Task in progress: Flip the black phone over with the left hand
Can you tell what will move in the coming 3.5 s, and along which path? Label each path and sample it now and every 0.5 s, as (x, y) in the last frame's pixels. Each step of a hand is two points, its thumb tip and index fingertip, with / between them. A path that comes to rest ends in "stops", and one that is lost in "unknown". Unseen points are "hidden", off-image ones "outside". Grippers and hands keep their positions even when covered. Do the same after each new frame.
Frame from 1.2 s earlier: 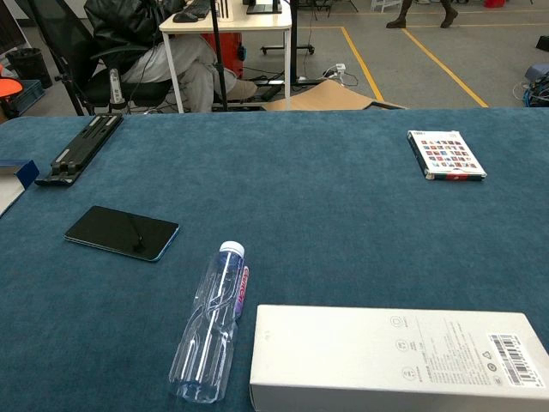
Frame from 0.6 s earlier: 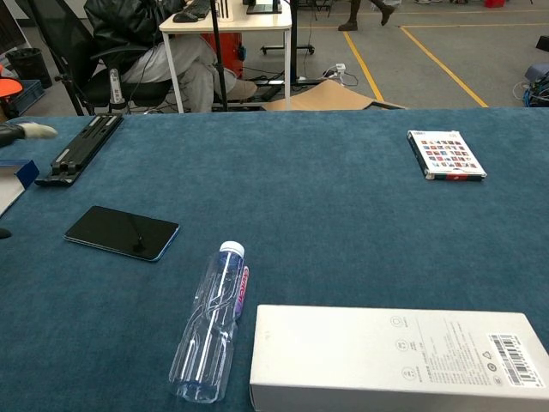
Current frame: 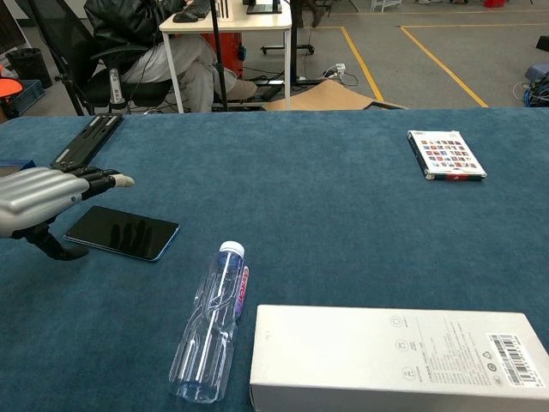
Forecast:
smartphone with black screen and teal back: (123, 233) (124, 232) (127, 227) (109, 232) (110, 222) (133, 215) stops
left robot hand: (87, 251)/(133, 182) (103, 251)/(148, 191) (105, 245)/(146, 211) (75, 231)/(116, 226) (93, 213)/(120, 205) (125, 182)/(158, 151) (118, 177)/(147, 104) outside

